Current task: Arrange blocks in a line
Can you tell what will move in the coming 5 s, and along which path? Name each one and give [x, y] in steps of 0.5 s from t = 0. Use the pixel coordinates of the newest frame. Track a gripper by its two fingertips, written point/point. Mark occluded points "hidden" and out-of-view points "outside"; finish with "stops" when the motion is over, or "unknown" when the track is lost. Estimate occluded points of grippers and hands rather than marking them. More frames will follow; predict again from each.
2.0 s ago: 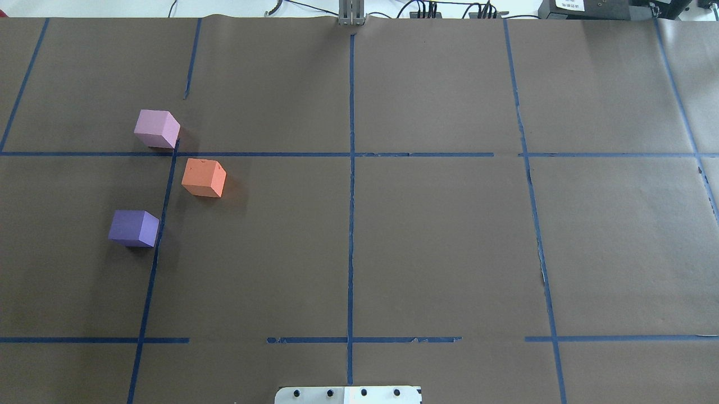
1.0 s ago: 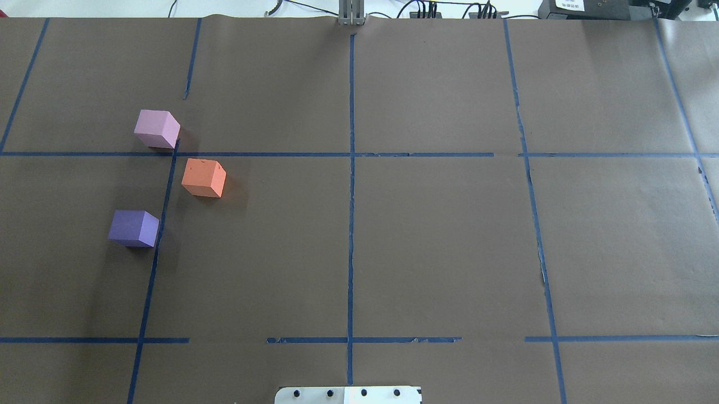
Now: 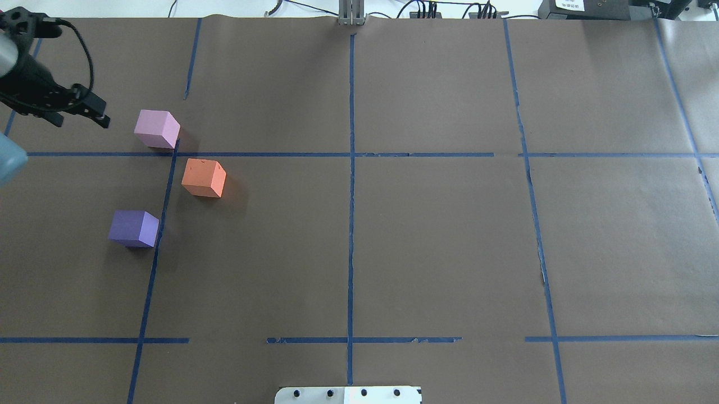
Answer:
orange block: [203, 177] [203, 177] [203, 177] [203, 177] [203, 177] [203, 177] [203, 177] [203, 177] [205, 173] [189, 156] [147, 156]
robot's left gripper: [61, 123]/[105, 125] [146, 156]/[188, 160] [166, 165]/[206, 170] [169, 166]/[208, 171] [173, 166]/[211, 170] [178, 169]/[217, 172] [181, 178]/[220, 181] [185, 179]/[221, 182] [194, 181]/[219, 183] [182, 157]/[208, 157] [136, 159]/[163, 159]

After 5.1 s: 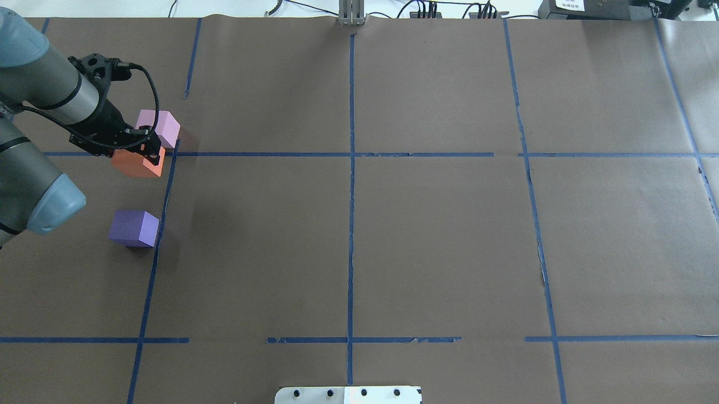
orange block: [138, 158] [123, 170] [129, 172] [137, 173] [137, 174] [141, 174] stops
robot's left gripper: [128, 161]/[156, 161] [109, 172]/[136, 174] [121, 172]/[146, 174] [127, 176]/[151, 178] [127, 177]/[151, 179] [130, 177]/[154, 179] [133, 178]/[157, 180] [132, 178]/[158, 180] [125, 175]/[162, 178] [122, 167]/[160, 171] [107, 155]/[148, 157]

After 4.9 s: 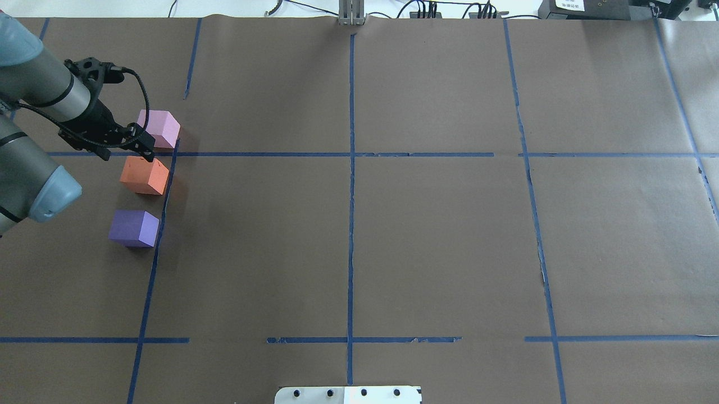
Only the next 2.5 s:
robot's left gripper: [109, 157]/[150, 159] [54, 121]/[98, 125] outside outside outside outside

